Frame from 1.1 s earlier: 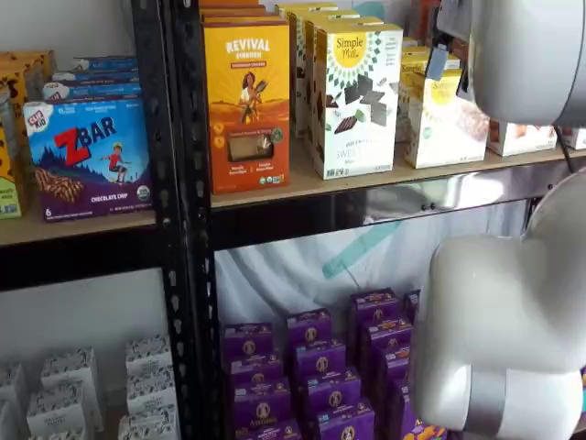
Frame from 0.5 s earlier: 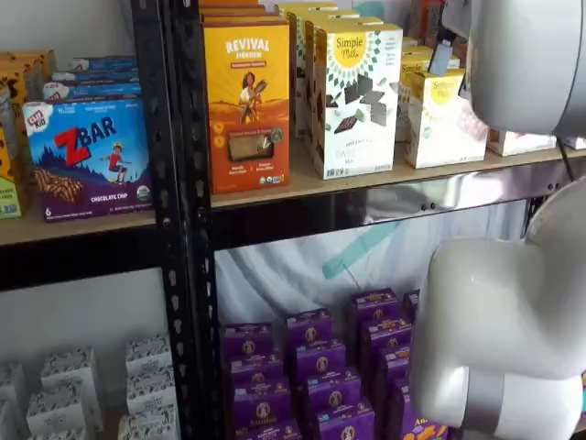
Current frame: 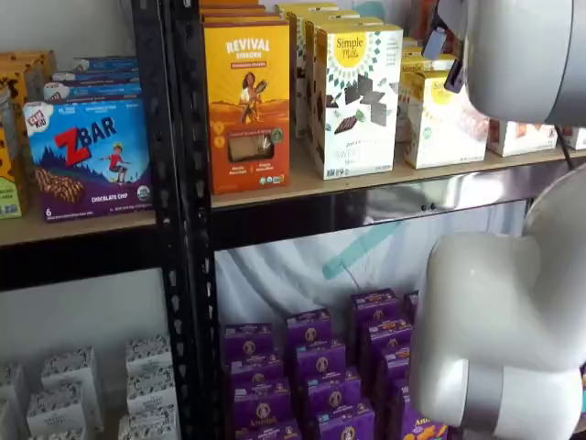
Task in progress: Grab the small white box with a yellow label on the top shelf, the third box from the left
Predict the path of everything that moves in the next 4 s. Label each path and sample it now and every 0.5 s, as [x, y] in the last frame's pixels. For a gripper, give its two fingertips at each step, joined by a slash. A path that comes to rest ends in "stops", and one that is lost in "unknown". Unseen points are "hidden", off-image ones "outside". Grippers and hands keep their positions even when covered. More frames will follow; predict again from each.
small white box with yellow label: [446, 119] [446, 119] [446, 119] [446, 119] [447, 119] [448, 119] [450, 119] [455, 119] [463, 126]
robot gripper: [429, 58]/[451, 91] [429, 68]/[452, 99] [432, 78]/[457, 109] [434, 87]/[456, 116] [439, 100]/[450, 118] [438, 102]/[448, 117] [438, 101]/[447, 116] [442, 100]/[453, 115] [452, 102]/[463, 118]

